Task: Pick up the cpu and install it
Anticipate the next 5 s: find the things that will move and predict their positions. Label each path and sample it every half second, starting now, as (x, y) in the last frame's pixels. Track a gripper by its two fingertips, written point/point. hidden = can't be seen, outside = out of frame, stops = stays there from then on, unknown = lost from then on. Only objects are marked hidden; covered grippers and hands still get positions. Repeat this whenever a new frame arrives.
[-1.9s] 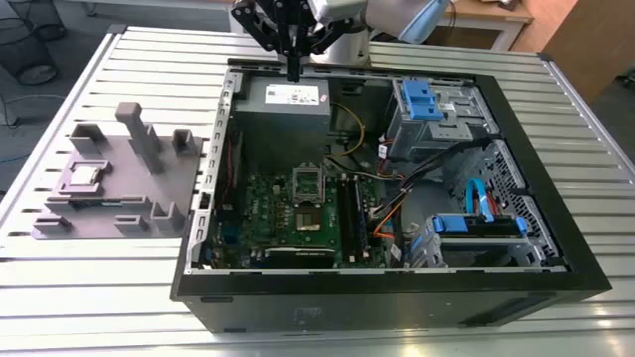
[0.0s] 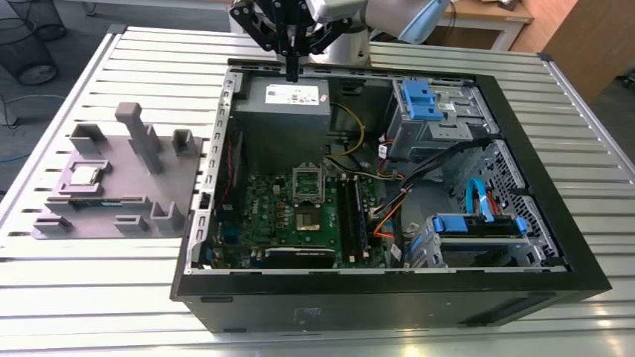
gripper: (294, 87)/(294, 87) (290, 87)/(290, 87) (287, 87)/(286, 87) (284, 87)/(283, 87) (283, 87)/(282, 87) (283, 87)/(282, 87) (281, 87)/(280, 87) (276, 87)/(276, 87) (273, 87)/(272, 87) stops

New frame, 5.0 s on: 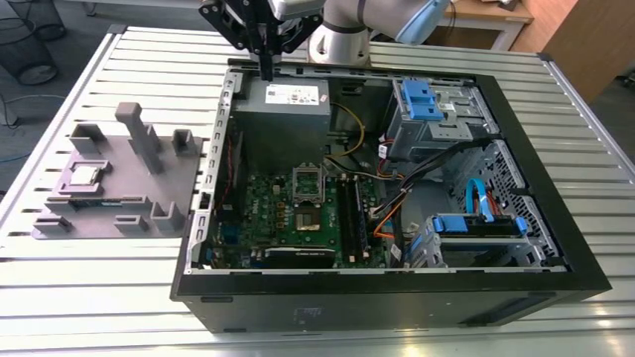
gripper: (270, 87)/(269, 87) (268, 87)/(267, 87) (263, 88)/(262, 87) (256, 88)/(255, 88) (248, 88)/(248, 88) (241, 88)/(240, 88) (230, 88)/(230, 88) (220, 88)/(220, 88) (211, 88)/(211, 88) (203, 88)/(202, 88) (194, 89)/(193, 89)

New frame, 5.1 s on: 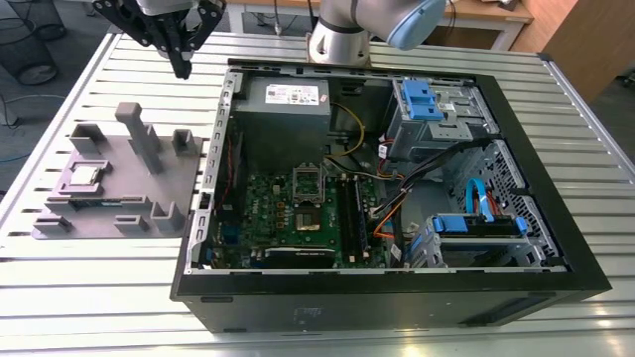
gripper: (192, 89)/(191, 89) (182, 89)/(181, 89) (172, 89)/(171, 89) (162, 90)/(162, 90) (157, 92)/(157, 92) (155, 94)/(155, 94) (154, 94)/(154, 94) (153, 94)/(153, 94) (150, 94)/(150, 94) (144, 94)/(143, 94) (136, 94)/(136, 94)

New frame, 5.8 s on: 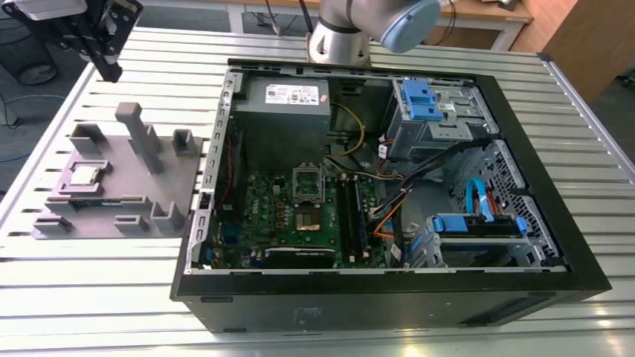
gripper: (124, 95)/(124, 95) (117, 95)/(117, 95) (111, 95)/(111, 95) (105, 95)/(105, 95) (103, 95)/(103, 95) (103, 95)/(103, 95) (100, 95)/(99, 95) (94, 96)/(94, 96) (89, 98)/(89, 98) (86, 100)/(85, 100) (86, 104)/(85, 104)

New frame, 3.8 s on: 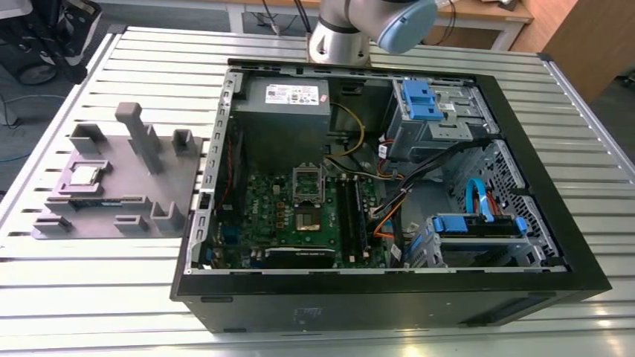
gripper: (91, 97)/(91, 97) (87, 99)/(86, 99) (86, 103)/(85, 103) (84, 108)/(83, 108) (80, 112)/(80, 112) (79, 114)/(78, 114) (78, 117)/(77, 117) stops

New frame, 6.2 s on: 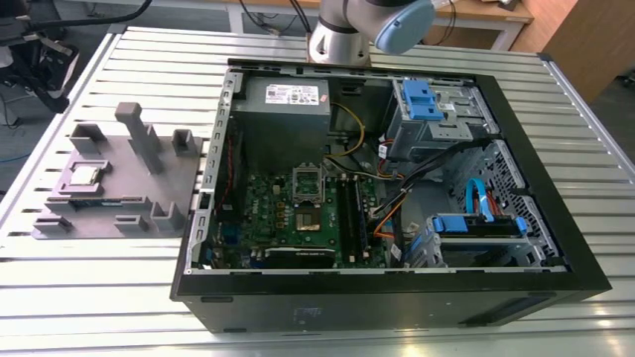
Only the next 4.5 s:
gripper: (74, 126)/(74, 126) (76, 130)/(76, 130) (75, 134)/(75, 134) (74, 138)/(74, 138) (75, 143)/(75, 143) (76, 146)/(76, 146) (77, 149)/(76, 149) (78, 152)/(77, 152) (78, 154)/(78, 154) (78, 158)/(78, 158)

